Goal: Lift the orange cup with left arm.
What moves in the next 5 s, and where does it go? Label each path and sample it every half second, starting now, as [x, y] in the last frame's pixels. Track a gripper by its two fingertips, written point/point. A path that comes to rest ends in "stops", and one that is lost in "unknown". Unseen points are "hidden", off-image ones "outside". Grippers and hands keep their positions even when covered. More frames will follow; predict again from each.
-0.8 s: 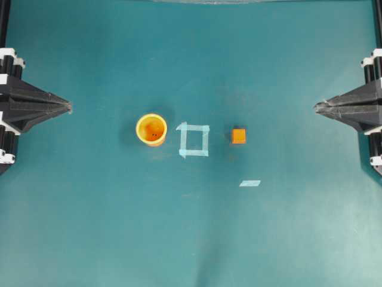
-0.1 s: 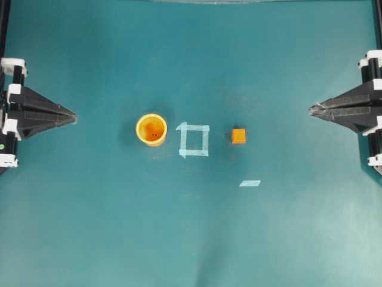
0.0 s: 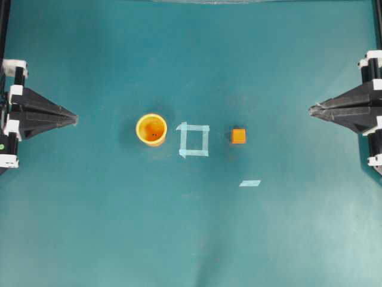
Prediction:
robot's left gripper: [78, 117]/[77, 122] [88, 115]/[86, 136] [99, 116]/[97, 147] [109, 110]/[109, 149] [120, 111]/[123, 149] [133, 115]/[136, 151] [143, 116]/[146, 152] [154, 117]/[158, 152] [157, 120]/[160, 149] [158, 121]/[160, 148] [162, 118]/[164, 146]

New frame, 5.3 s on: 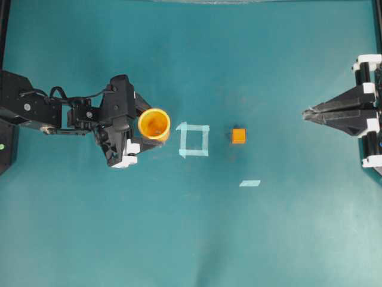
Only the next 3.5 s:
orange cup: [154, 125] [156, 124] [156, 121] [154, 120] [151, 119] stops
robot's left gripper: [162, 116]/[164, 145] [163, 115]/[165, 144] [164, 113]/[167, 143] [160, 111]/[163, 141] [158, 109]/[160, 140] stops

